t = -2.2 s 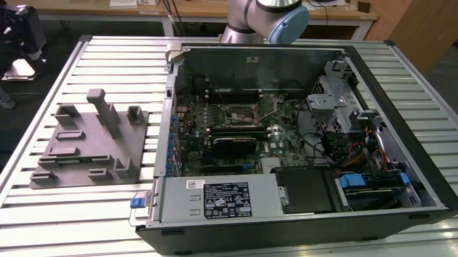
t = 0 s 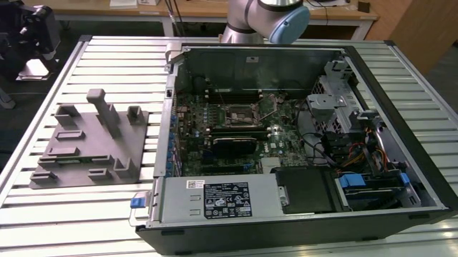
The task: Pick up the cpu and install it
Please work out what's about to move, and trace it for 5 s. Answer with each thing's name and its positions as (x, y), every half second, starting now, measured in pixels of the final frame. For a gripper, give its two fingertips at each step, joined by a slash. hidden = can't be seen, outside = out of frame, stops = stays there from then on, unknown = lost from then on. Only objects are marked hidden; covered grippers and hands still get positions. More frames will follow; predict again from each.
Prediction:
silver square CPU: (34, 69) (37, 69) (40, 69) (43, 69) (46, 69) (49, 69) (52, 69) (55, 69) (58, 69) (60, 69) (64, 69)
gripper: (59, 77)/(33, 77) (62, 77)/(35, 77) (65, 77)/(38, 77) (67, 77)/(41, 77) (70, 77)/(43, 77) (73, 77)/(46, 76) (76, 77)/(49, 76) (78, 76)/(52, 76) (81, 76)/(55, 76) (84, 76)/(57, 76) (86, 76)/(60, 76)

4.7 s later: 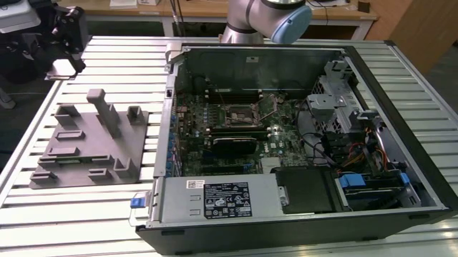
silver square CPU: (62, 69) (65, 69) (67, 69) (70, 69) (73, 69) (76, 69) (78, 69) (80, 69) (83, 69) (85, 69) (88, 69)
gripper: (85, 76)/(58, 76) (87, 76)/(61, 76) (90, 76)/(63, 76) (92, 76)/(66, 76) (95, 76)/(68, 76) (97, 76)/(71, 76) (99, 76)/(73, 76) (102, 76)/(76, 76) (104, 76)/(78, 76) (107, 76)/(81, 76) (109, 76)/(83, 76)

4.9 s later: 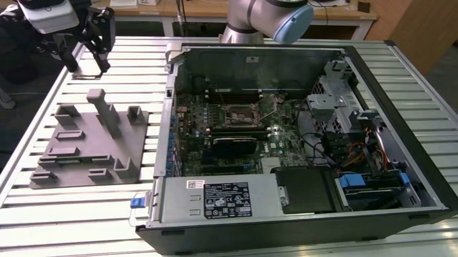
silver square CPU: (87, 69) (90, 69) (92, 69) (95, 69) (97, 69) (99, 69) (102, 69) (104, 69) (107, 69) (109, 69) (111, 69)
gripper: (109, 76)/(82, 76) (111, 76)/(85, 76) (114, 76)/(87, 76) (116, 76)/(90, 76) (118, 76)/(92, 76) (120, 76)/(94, 76) (122, 76)/(96, 76) (125, 76)/(99, 76) (127, 76)/(101, 76) (129, 76)/(103, 76) (131, 76)/(106, 76)

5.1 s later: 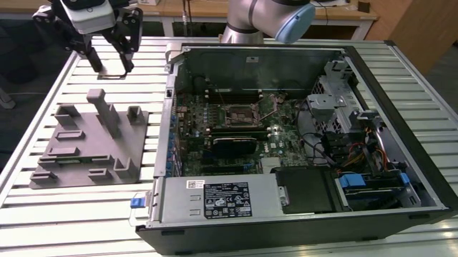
silver square CPU: (112, 69) (114, 69) (117, 69) (119, 69) (122, 69) (125, 69) (127, 69) (129, 69) (132, 69) (135, 69) (137, 69)
gripper: (132, 76)/(106, 76) (134, 76)/(108, 76) (136, 76)/(111, 76) (139, 76)/(113, 76) (141, 76)/(115, 76) (144, 76)/(118, 76) (146, 76)/(120, 76) (149, 76)/(123, 76) (151, 76)/(125, 76) (153, 76)/(128, 76) (155, 76)/(130, 76)

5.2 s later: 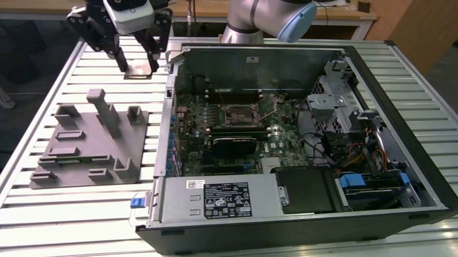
silver square CPU: (138, 69) (141, 69) (143, 69) (145, 69) (148, 69) (150, 69) (152, 69) (154, 69) (157, 69) (160, 69) (163, 69)
gripper: (156, 76)/(131, 76) (158, 76)/(133, 76) (161, 76)/(135, 76) (163, 76)/(138, 76) (165, 76)/(139, 76) (167, 76)/(141, 75) (169, 76)/(144, 75) (171, 76)/(146, 75) (174, 75)/(149, 75) (177, 75)/(152, 75) (180, 75)/(155, 75)

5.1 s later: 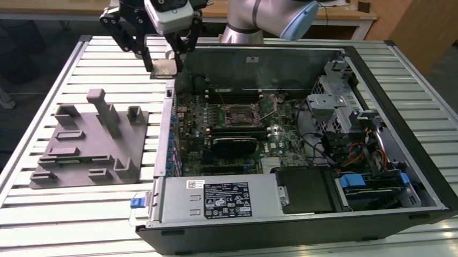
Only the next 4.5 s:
silver square CPU: (164, 69) (167, 69) (169, 69) (171, 69) (174, 69) (176, 69) (178, 69) (180, 69) (182, 69) (185, 69)
gripper: (180, 75)/(155, 75) (183, 75)/(158, 75) (185, 75)/(160, 75) (188, 75)/(163, 75) (190, 75)/(165, 75) (192, 75)/(167, 75) (194, 75)/(169, 75) (195, 75)/(170, 75) (197, 75)/(172, 75) (199, 75)/(175, 75)

